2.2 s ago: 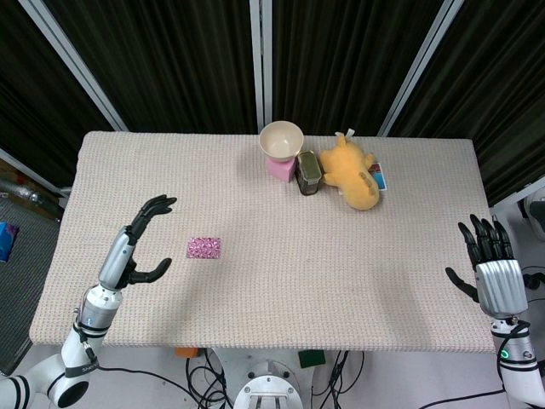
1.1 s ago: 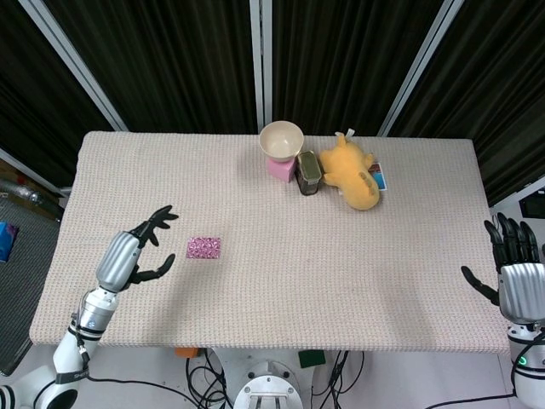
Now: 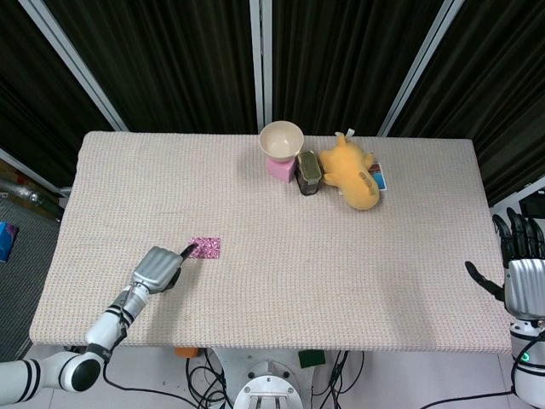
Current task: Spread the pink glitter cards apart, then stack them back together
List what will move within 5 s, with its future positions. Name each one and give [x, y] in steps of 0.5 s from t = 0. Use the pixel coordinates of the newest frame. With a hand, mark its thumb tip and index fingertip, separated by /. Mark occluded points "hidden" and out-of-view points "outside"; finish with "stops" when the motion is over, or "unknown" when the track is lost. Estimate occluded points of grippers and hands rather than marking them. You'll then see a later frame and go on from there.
pink glitter card: [204, 248] [205, 250] [206, 262] [208, 277] [209, 282] stops
pink glitter card: hidden [204, 249] [204, 249] [204, 249] [204, 249] [203, 249] [191, 248] [169, 246] [166, 246] [166, 246] [161, 245]
left robot hand: [180, 269]/[197, 245] [184, 270]/[202, 247] [186, 282]/[204, 260] [187, 293]/[205, 274] [189, 283]/[206, 265] [189, 266]/[205, 246] [178, 264]/[193, 246] [154, 262]/[167, 243] [147, 260]/[160, 241] [158, 260]/[174, 240] [157, 261]/[173, 243]
right robot hand: [467, 262]/[495, 216] [467, 262]/[495, 216] [468, 262]/[495, 216] [468, 262]/[496, 215] [467, 262]/[495, 214] [466, 261]/[492, 214] [465, 261]/[492, 214] [462, 261]/[487, 214] stops

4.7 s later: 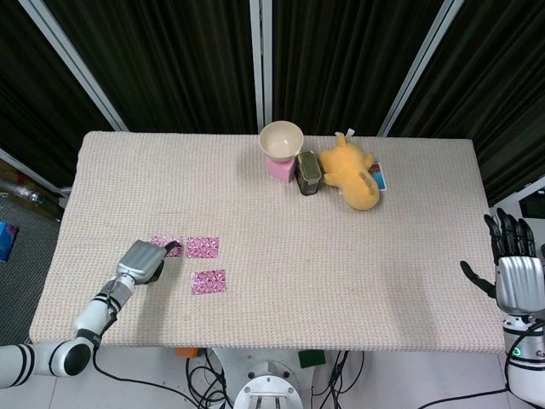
pink glitter card: [203, 248] [203, 248] [203, 248] [203, 248] [203, 248] [203, 248] [203, 248] [201, 247] [203, 251] [198, 265] [201, 271]
left robot hand: [163, 262]/[180, 245] [153, 260]/[168, 241] [175, 262]/[187, 232] [208, 256]/[204, 223] [213, 259]/[206, 225] [206, 260]/[205, 228] [201, 260]/[203, 233] [198, 258]/[203, 233] [198, 261]/[204, 236] [193, 278]/[198, 251] [201, 283]/[199, 257]
right robot hand: [462, 262]/[485, 216] [460, 262]/[484, 216] [462, 261]/[486, 214] [470, 261]/[497, 215] [469, 261]/[496, 214] [468, 261]/[494, 215] [468, 261]/[492, 214] [466, 260]/[491, 213] [466, 258]/[490, 211] [462, 254]/[486, 206] [460, 253]/[482, 206]

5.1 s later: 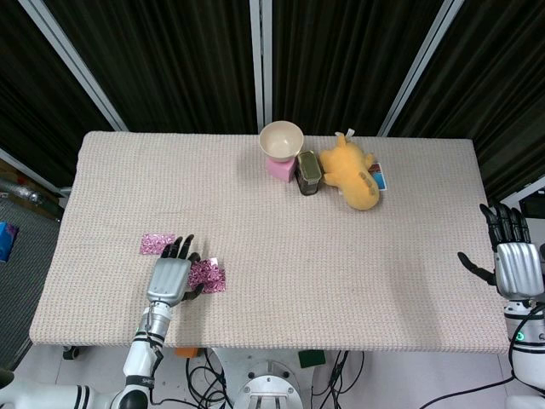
pink glitter card: [202, 272] [203, 279] [207, 283] stops
left robot hand: [203, 285]/[199, 258] [201, 292]/[197, 266] [204, 296]/[202, 270] [209, 295]/[207, 268] [208, 295]/[208, 266] [195, 284]/[195, 250] [165, 252]/[161, 216] [152, 256]/[157, 219] [147, 258]/[156, 224] [150, 257]/[158, 229] [153, 257]/[163, 231]

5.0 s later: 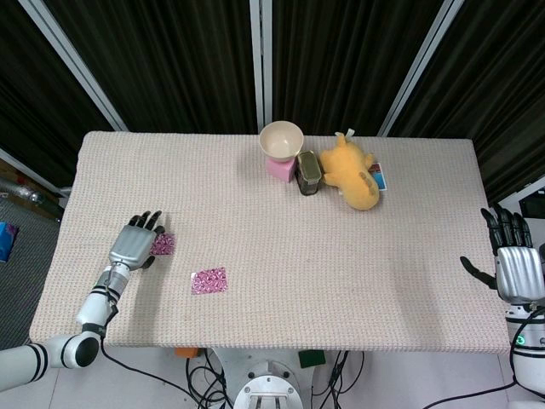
pink glitter card: [158, 245] [158, 245] [157, 245] [168, 249] [186, 266] [197, 276] [201, 277] [206, 278] [209, 279] stops
left robot hand: [153, 257]/[163, 231] [156, 256]/[163, 232] [156, 256]/[163, 231] [165, 260]/[173, 236] [182, 278]/[191, 253] [192, 288]/[200, 262] [198, 290]/[202, 263] [206, 290]/[207, 264] [209, 292]/[210, 264] [212, 294]/[213, 261] [212, 296]/[215, 258]

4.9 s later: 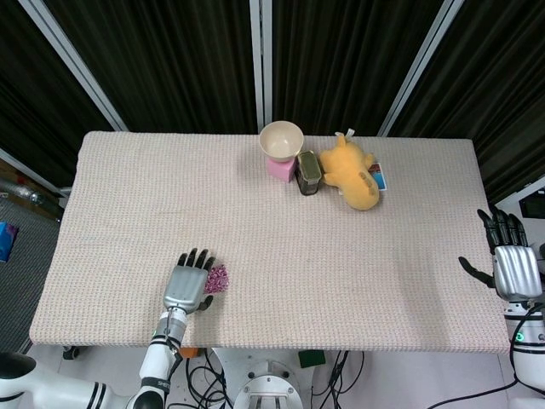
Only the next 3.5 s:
left robot hand: [211, 297]/[214, 258] [216, 296]/[219, 258] [216, 295]/[218, 264] [213, 295]/[217, 266] [212, 296]/[218, 263] [209, 289]/[214, 248] [133, 275]/[117, 229] [103, 269]/[87, 224]
right robot hand: [460, 258]/[479, 210] [462, 258]/[481, 211] [461, 258]/[479, 211] [460, 259]/[478, 211] [461, 259]/[479, 211] [462, 260]/[480, 212] [478, 293]/[491, 243] [487, 302]/[505, 251]

